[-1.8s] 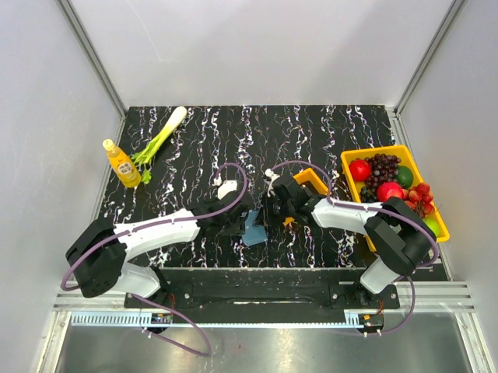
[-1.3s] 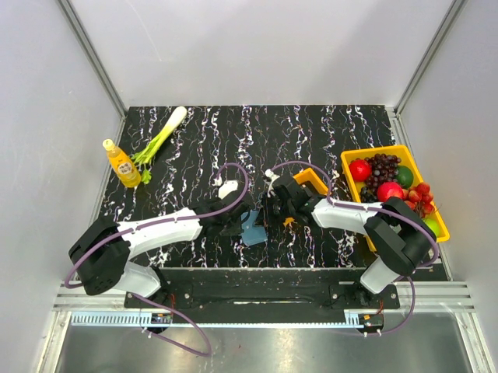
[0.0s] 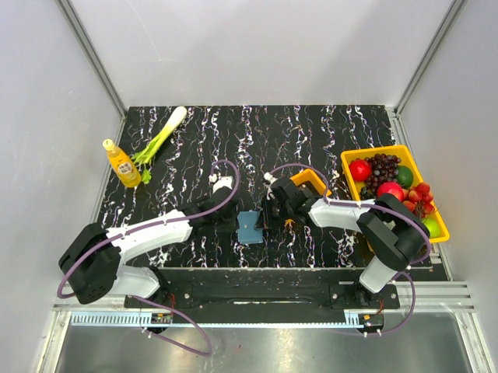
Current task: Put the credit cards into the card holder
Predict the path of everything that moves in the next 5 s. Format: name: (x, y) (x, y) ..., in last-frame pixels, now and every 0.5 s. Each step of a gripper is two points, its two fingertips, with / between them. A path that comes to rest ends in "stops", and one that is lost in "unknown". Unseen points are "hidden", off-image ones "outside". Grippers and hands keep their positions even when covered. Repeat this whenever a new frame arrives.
left gripper: (238, 228)/(237, 218) (240, 226)/(239, 218) (237, 231)/(237, 221) (238, 230)/(237, 220) (239, 228)/(237, 219) (242, 226)/(240, 216) (246, 225)/(244, 217) (248, 224)/(247, 216) stops

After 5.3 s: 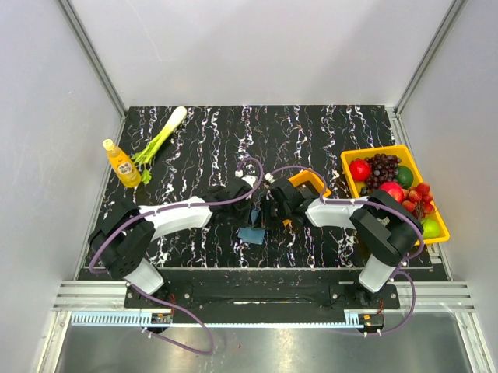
left gripper: (251, 225)/(251, 217) (254, 225)/(254, 217) (258, 225)/(258, 217) (253, 223)/(254, 215) (245, 220)/(246, 212) (243, 221)/(243, 214) (241, 223)/(240, 215) (240, 225)/(239, 217) (241, 230)/(241, 220) stops
right gripper: (254, 227)/(262, 228) (260, 225)/(268, 228) (266, 222)/(274, 228) (260, 220)/(269, 224) (252, 217)/(262, 220) (250, 217)/(261, 220) (250, 216)/(260, 219) (250, 216)/(260, 219) (254, 217)/(261, 219) (256, 218)/(263, 220) (258, 219)/(264, 221)

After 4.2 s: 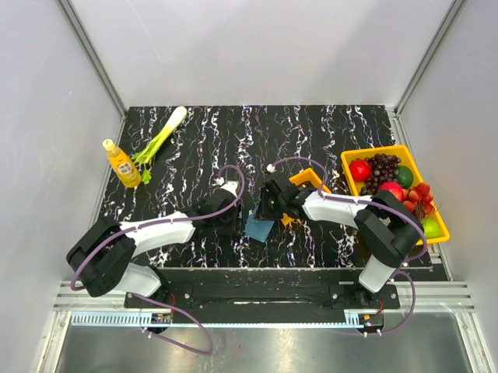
left gripper: (242, 232)/(242, 221) (241, 232)/(242, 221) (241, 231)/(241, 220) (242, 230)/(242, 219) (245, 227)/(245, 217) (247, 226)/(248, 217) (247, 228)/(249, 218) (248, 228)/(250, 220) (253, 226)/(256, 219) (258, 224)/(259, 218) (258, 225)/(261, 218)

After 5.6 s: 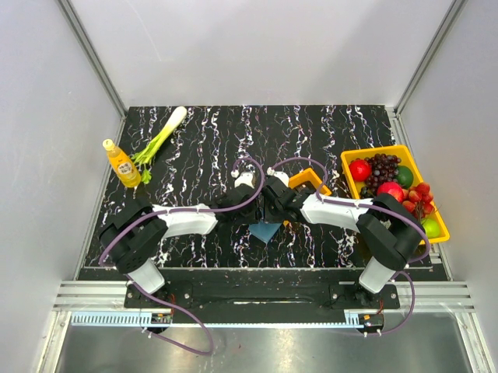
blue card holder: (266, 225) (266, 225) (266, 225) (266, 225) (267, 225) (267, 225) (267, 227) (268, 234) stops
left gripper: (257, 224)/(260, 218) (257, 224)/(260, 218) (258, 225)/(261, 219) (258, 226)/(261, 220) (258, 227)/(261, 221) (254, 228)/(258, 219) (250, 230)/(256, 219) (249, 237)/(258, 225) (252, 245)/(260, 234) (254, 245)/(262, 236) (256, 244)/(262, 235)
right gripper: (264, 221)/(268, 222) (264, 221)/(268, 222) (264, 221)/(268, 222) (262, 222)/(267, 223) (261, 223)/(266, 224) (261, 223)/(266, 225) (261, 225)/(267, 227) (264, 231)/(270, 233) (265, 232)/(271, 234) (267, 232)/(272, 234) (271, 235)/(277, 238)

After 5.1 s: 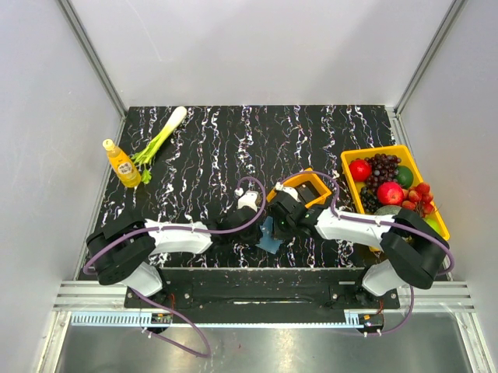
right gripper: (272, 235)/(278, 239) (268, 230)/(276, 233) (266, 228)/(274, 231) (263, 228)/(272, 231) (263, 229)/(272, 231) (265, 228)/(273, 231) stops

